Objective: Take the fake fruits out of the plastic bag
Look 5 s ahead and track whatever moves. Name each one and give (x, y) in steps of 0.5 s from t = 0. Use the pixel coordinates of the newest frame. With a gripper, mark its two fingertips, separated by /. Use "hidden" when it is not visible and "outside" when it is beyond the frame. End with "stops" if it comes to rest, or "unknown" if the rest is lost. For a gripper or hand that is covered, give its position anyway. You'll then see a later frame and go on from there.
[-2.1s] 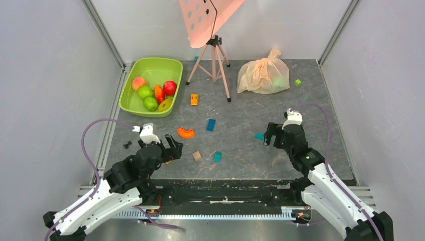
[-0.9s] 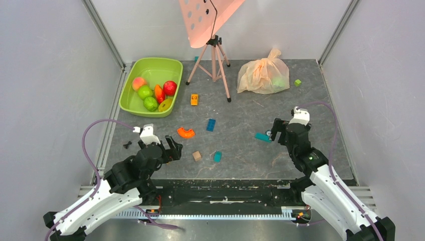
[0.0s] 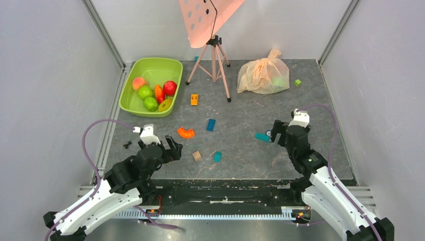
peach plastic bag: (264, 75) (264, 75) (264, 75) (264, 75) (263, 75) (262, 77) (263, 81) (254, 99) (241, 120) (238, 130) (234, 138)
green fake fruit: (278, 82) (278, 82) (278, 82) (278, 82) hidden (278, 82) hidden hidden hidden hidden (251, 125)
robot's left gripper: (164, 148)/(181, 145) (169, 140)/(188, 138) (167, 129)/(185, 125) (163, 131)/(181, 128) (162, 132)/(180, 130) (162, 133)/(180, 130) (161, 133)/(180, 131) (160, 133)/(179, 131) (161, 134)/(179, 131) (179, 131)/(196, 131) (211, 135)/(227, 143)
robot's right gripper: (272, 130)/(292, 134) (270, 132)/(289, 134) (268, 128)/(288, 130) (271, 89)/(290, 94) (258, 72)/(274, 76) (257, 68)/(267, 71) (271, 66)/(271, 66) (258, 84)/(258, 84) (239, 125)/(242, 122) (244, 135)/(256, 125) (252, 130)/(268, 127)

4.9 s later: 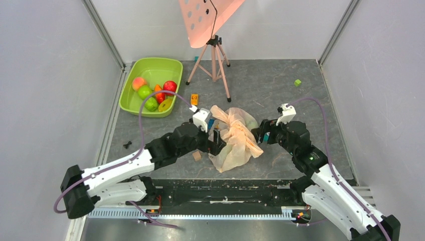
peach plastic bag: (234, 138) (234, 138) (234, 138) (237, 146) (237, 147) (236, 146) (235, 138) stops
robot's left gripper: (209, 135)/(225, 143) (220, 134)/(235, 143) (230, 137)/(230, 137) (233, 146)/(233, 146) (231, 149)/(231, 149) (229, 148)/(229, 148) (210, 126)/(210, 126) (204, 133)/(209, 136) (216, 115)/(229, 128) (232, 125)/(242, 140) (239, 133)/(245, 144)
robot's right gripper: (252, 130)/(268, 127) (254, 131)/(270, 128) (256, 133)/(273, 129) (246, 135)/(257, 125) (242, 137)/(249, 129) (244, 130)/(244, 130) (268, 118)/(268, 118) (275, 128)/(275, 128) (269, 126)/(269, 126) stops

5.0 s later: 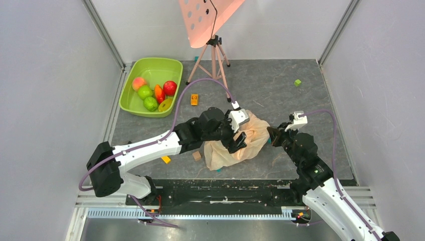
peach plastic bag: (236, 140) (235, 141) (235, 142) (239, 136) (244, 128) (246, 136) (249, 136) (248, 137) (248, 137) (248, 135) (247, 130)
green fake fruit: hidden hidden hidden hidden (266, 141) (267, 148) stops
robot's left gripper: (238, 131)/(246, 145) (239, 139)/(239, 139) (238, 140)/(238, 140) (237, 138)/(237, 138) (218, 110)/(218, 110) (214, 125)/(214, 125) (221, 124)/(221, 124) (222, 124)/(222, 124) (223, 125)/(223, 125) (223, 121)/(223, 121) (217, 89)/(217, 89)
robot's right gripper: (268, 127)/(268, 127) (260, 121)/(276, 115) (245, 127)/(256, 114) (250, 119)/(250, 119) (276, 102)/(276, 102) (277, 123)/(278, 123) (259, 104)/(277, 93) (254, 123)/(266, 105) (250, 125)/(260, 110) (253, 113)/(253, 113) (274, 82)/(274, 82)

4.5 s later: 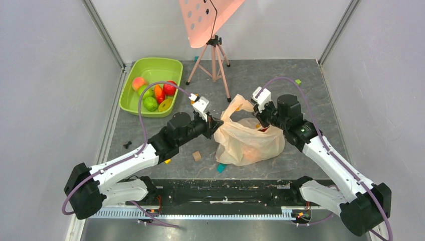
peach plastic bag: (248, 135) (247, 130) (246, 125) (245, 125) (245, 126) (245, 127) (249, 129) (242, 134) (246, 114) (245, 117) (242, 133)
fake orange: (250, 153) (245, 149) (239, 145) (238, 144) (238, 144) (239, 145) (242, 154) (231, 167) (244, 132) (243, 128) (235, 141)
green striped fake fruit: hidden hidden hidden hidden hidden hidden (225, 148) (211, 163) hidden hidden (223, 139)
green fake fruit: (267, 148) (264, 149) (261, 150) (261, 150) (261, 150) (261, 151) (264, 160) (254, 172) hidden hidden hidden
dark red fake grapes: hidden hidden (260, 127) (259, 127) (259, 127) (259, 127) hidden hidden (252, 108) hidden hidden
robot's left gripper: (223, 121)/(223, 121) (217, 89)/(217, 89) (209, 102)/(224, 112) (231, 86)/(245, 99) (236, 94)/(249, 108) (232, 84)/(245, 95) (238, 89)/(238, 89) (230, 90)/(230, 90) (234, 71)/(234, 71) (222, 123)/(222, 123) (215, 118)/(224, 127)
robot's right gripper: (253, 112)/(253, 112) (275, 82)/(275, 82) (265, 103)/(265, 103) (263, 105)/(263, 105) (263, 105)/(263, 105) (264, 106)/(264, 106) (274, 97)/(274, 97) (282, 93)/(282, 93) (269, 77)/(269, 77) (259, 124)/(264, 121) (261, 121)/(277, 109)

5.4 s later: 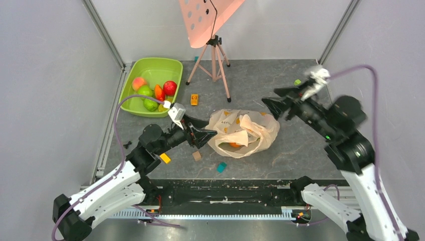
green striped fake fruit: hidden hidden hidden hidden hidden (222, 129) (221, 135) (221, 136) stops
dark red fake grapes: hidden hidden hidden hidden hidden (230, 126) (239, 131) (243, 134) hidden hidden hidden
robot's left gripper: (209, 122)/(217, 131) (216, 132)/(227, 148) (222, 128)/(234, 146) (225, 128)/(237, 147) (222, 123)/(236, 140) (220, 113)/(221, 113) (203, 127)/(203, 127) (205, 132)/(206, 129) (188, 126)/(196, 120) (177, 125)/(193, 125) (173, 126)/(189, 126)
robot's right gripper: (263, 96)/(273, 89) (248, 117)/(262, 106) (256, 132)/(269, 117) (250, 141)/(260, 125) (247, 131)/(252, 124) (260, 105)/(260, 105) (270, 121)/(270, 121) (277, 119)/(275, 119) (292, 100)/(302, 106) (249, 81)/(267, 65) (223, 124)/(227, 102)

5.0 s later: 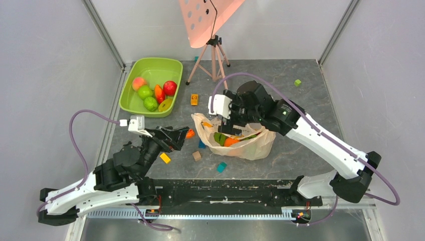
peach plastic bag: (238, 137) (238, 138) (237, 138) (234, 140) (230, 132) (234, 125) (233, 123) (234, 126) (235, 127) (233, 132) (229, 139)
fake orange: (232, 144) (232, 144) (232, 145) (231, 146) (225, 145) (226, 123) (226, 120) (227, 120) (229, 120) (228, 126) hidden
green striped fake fruit: (220, 138) (220, 138) (220, 140) (217, 141) hidden (227, 107) (224, 109) (227, 111) hidden hidden hidden
green fake fruit: (248, 143) (248, 143) hidden (248, 146) (234, 148) (233, 143) (229, 131) (229, 131) (231, 132) (231, 138) hidden
robot's left gripper: (173, 127)/(188, 127) (171, 128)/(186, 128) (169, 129)/(183, 129) (173, 114)/(185, 120) (194, 113)/(205, 123) (198, 116)/(209, 125) (197, 124)/(212, 132) (210, 120)/(227, 127) (214, 117)/(228, 124) (222, 139)/(234, 147) (218, 156)/(230, 164)
robot's right gripper: (225, 127)/(228, 105) (232, 142)/(231, 119) (234, 137)/(234, 125) (224, 112)/(224, 112) (231, 85)/(231, 85) (242, 90)/(242, 90) (242, 113)/(242, 113) (235, 115)/(235, 115) (234, 118)/(234, 118) (228, 117)/(228, 117) (233, 135)/(233, 135)

